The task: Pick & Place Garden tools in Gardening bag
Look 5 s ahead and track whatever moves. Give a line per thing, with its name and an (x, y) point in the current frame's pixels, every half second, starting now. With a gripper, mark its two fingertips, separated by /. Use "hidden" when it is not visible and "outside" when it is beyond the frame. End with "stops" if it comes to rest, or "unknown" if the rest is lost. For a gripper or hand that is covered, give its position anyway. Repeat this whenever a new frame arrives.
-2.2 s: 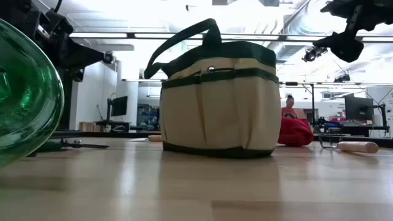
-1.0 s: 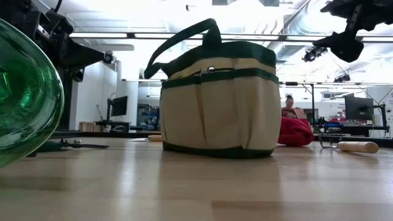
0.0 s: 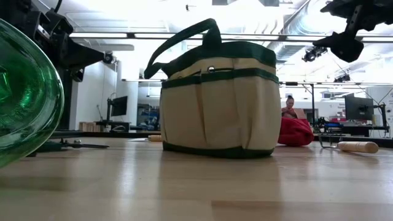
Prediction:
robot's right gripper: (321, 13)/(313, 44) (322, 14)/(312, 42) (316, 2)/(310, 35) outside/(314, 32) (308, 0)/(315, 42) (372, 36)/(388, 73) outside outside outside outside outside

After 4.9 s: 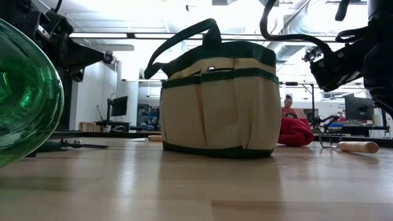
dark green pruning shears: hidden hidden hidden hidden hidden (366, 101) (318, 85) (280, 52) (269, 13) (283, 3) (258, 1)
robot's right gripper: outside outside outside outside (364, 80)/(364, 80) (312, 9)/(312, 9) outside outside outside outside outside

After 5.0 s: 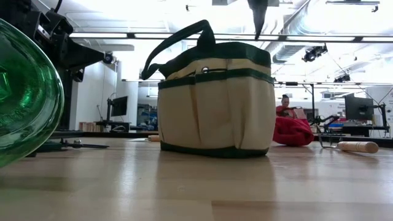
beige and green gardening bag: (216, 100) (214, 101) (214, 101) (214, 101) (214, 101) (214, 101) (213, 101) (212, 102) (198, 103) (194, 104) (194, 104)
dark green pruning shears: (259, 1) (254, 2) (255, 20) (255, 34) (253, 40) (257, 49) (254, 59) (253, 67) (233, 77) (228, 79) (227, 79)
robot's right gripper: outside outside outside outside outside outside outside outside (221, 3)/(221, 3) (223, 24)/(224, 24) (222, 29)/(224, 30)

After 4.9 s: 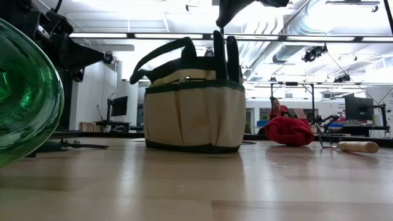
robot's left gripper: (102, 59)/(102, 59) (102, 59)/(102, 59) (102, 59)/(102, 59) (102, 59)/(102, 59) (102, 59)/(102, 59) (102, 59)/(102, 59) (102, 59)/(102, 59) (102, 59)/(102, 59) (103, 57)/(103, 57) (105, 55)/(105, 55) (96, 17)/(95, 16)
robot's right gripper: (223, 28)/(224, 28) (213, 22)/(231, 30) (260, 24)/(282, 29) (326, 78)/(356, 79) (337, 129)/(369, 129) (333, 150)/(364, 151) (337, 152)/(354, 153) (344, 148)/(351, 149) (335, 101)/(341, 104) (263, 13)/(265, 19) outside

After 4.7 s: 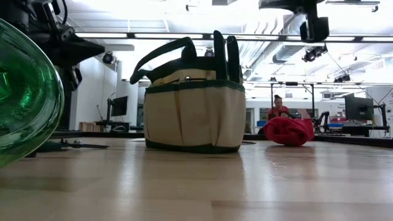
wooden-handled hand rake: hidden hidden (204, 2) (196, 10) (197, 18) (198, 19) (198, 16) (197, 11) (196, 7) (196, 7) (193, 6)
robot's left gripper: (103, 49)/(103, 49) outside outside outside outside outside/(187, 3) outside/(189, 5) outside/(190, 6) outside outside outside
robot's right gripper: outside/(257, 2) outside outside (192, 7)/(193, 12) (194, 18)/(195, 22) (195, 20)/(196, 24) (194, 14)/(195, 19) (194, 8)/(194, 13) (194, 7)/(194, 12) (194, 7)/(194, 12) outside/(195, 18)

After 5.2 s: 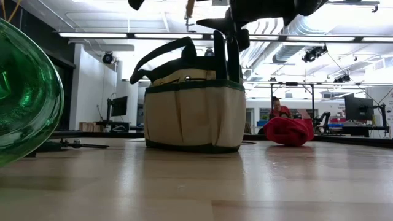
wooden-handled hand rake: (190, 4) (161, 2) hidden (105, 9) (138, 32) (159, 43) (168, 41) (172, 44) (175, 49) (173, 61) (172, 67)
robot's left gripper: outside outside outside outside outside (175, 7)/(175, 4) (182, 1)/outside (187, 10)/(187, 7) (186, 15)/(187, 12) (185, 31)/(186, 29) (183, 35)/(184, 33)
robot's right gripper: outside/(198, 20) outside/(222, 18) outside/(241, 20) (240, 5)/(243, 25) (240, 5)/(243, 26) (239, 8)/(243, 28) (239, 11)/(243, 30) stops

